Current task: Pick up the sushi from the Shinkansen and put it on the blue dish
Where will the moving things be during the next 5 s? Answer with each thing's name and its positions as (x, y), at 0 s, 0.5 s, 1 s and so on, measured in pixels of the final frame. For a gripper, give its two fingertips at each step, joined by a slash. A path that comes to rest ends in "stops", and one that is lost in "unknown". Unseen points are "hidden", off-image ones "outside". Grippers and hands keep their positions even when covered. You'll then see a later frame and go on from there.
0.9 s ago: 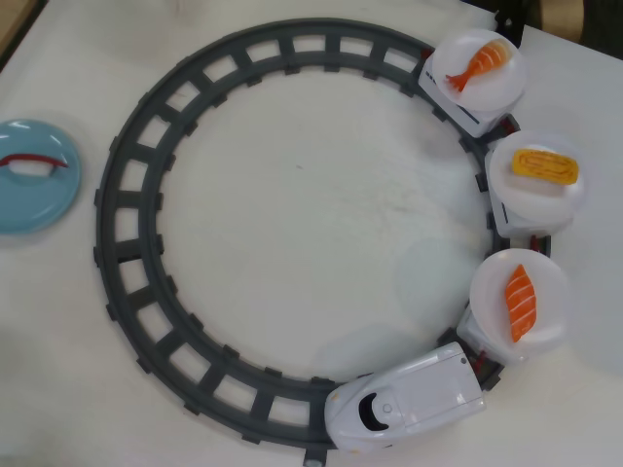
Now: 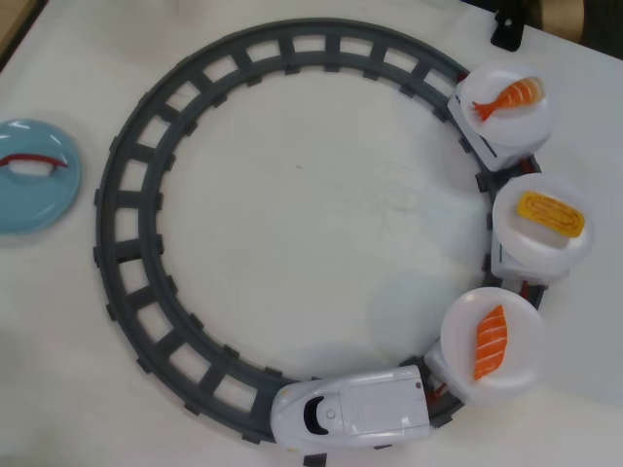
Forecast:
orange salmon sushi: (491, 342) (469, 361) (446, 377) (419, 385) (393, 394) (366, 403) (337, 405) (310, 401) (278, 374) (219, 296) (79, 218)
yellow egg sushi: (550, 214) (548, 240) (542, 266) (530, 288) (518, 311) (506, 334) (487, 355) (464, 371) (440, 386) (413, 399) (384, 406)
shrimp sushi: (510, 97) (524, 118) (534, 141) (539, 166) (544, 190) (548, 215) (546, 241) (540, 265) (531, 290) (519, 312) (503, 333)
white toy Shinkansen engine: (350, 410) (321, 413) (292, 410) (266, 398) (240, 387) (214, 376) (194, 359) (174, 340) (156, 320) (142, 300) (135, 279)
white plate on train car: (494, 341) (475, 361) (453, 377) (426, 387) (400, 397) (374, 407) (344, 410) (314, 409) (285, 406) (256, 398) (228, 386)
white plate on train car: (543, 223) (540, 247) (532, 271) (520, 294) (508, 316) (496, 339) (477, 357) (456, 373) (432, 387) (406, 399) (378, 405)
white plate on train car: (506, 104) (518, 125) (530, 147) (534, 171) (539, 195) (543, 219) (541, 244) (534, 268) (525, 292) (514, 315) (499, 335)
white robot gripper: outside outside outside outside outside (270, 416)/(285, 460) (278, 388)/(298, 444) (288, 381)/(301, 425) (276, 354)/(285, 389) (209, 279)/(220, 312) (74, 201)/(80, 234)

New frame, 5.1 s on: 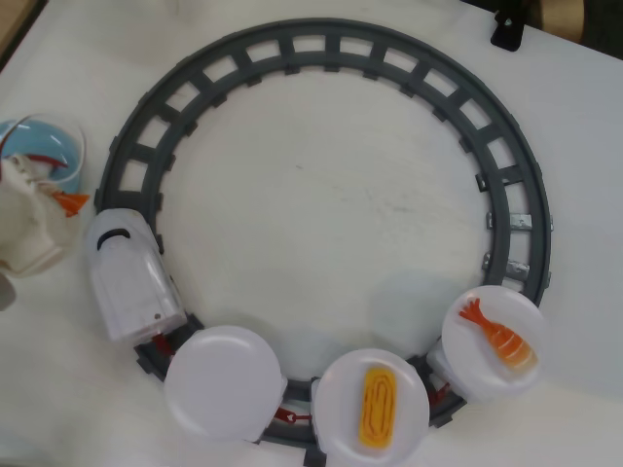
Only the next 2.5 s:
orange salmon sushi: (49, 203) (10, 182) (15, 181) (20, 190) stops
yellow egg sushi: (378, 408) (348, 411) (316, 409) (285, 406) (255, 397) (227, 386)
shrimp sushi: (500, 338) (481, 357) (458, 372) (434, 387) (406, 399) (376, 405)
white toy Shinkansen engine: (133, 274) (126, 252) (121, 226) (119, 202) (122, 179) (127, 158)
white plate on train car: (223, 383) (199, 369) (177, 349) (157, 329) (140, 307) (128, 282)
white plate on train car: (373, 407) (342, 410) (312, 408) (281, 405) (253, 396) (226, 384)
white plate on train car: (495, 340) (477, 358) (455, 375) (431, 390) (402, 400) (374, 407)
white robot gripper: (46, 186)/(50, 220) (12, 167)/(12, 198) (14, 165)/(15, 197) (6, 167)/(17, 206) outside outside

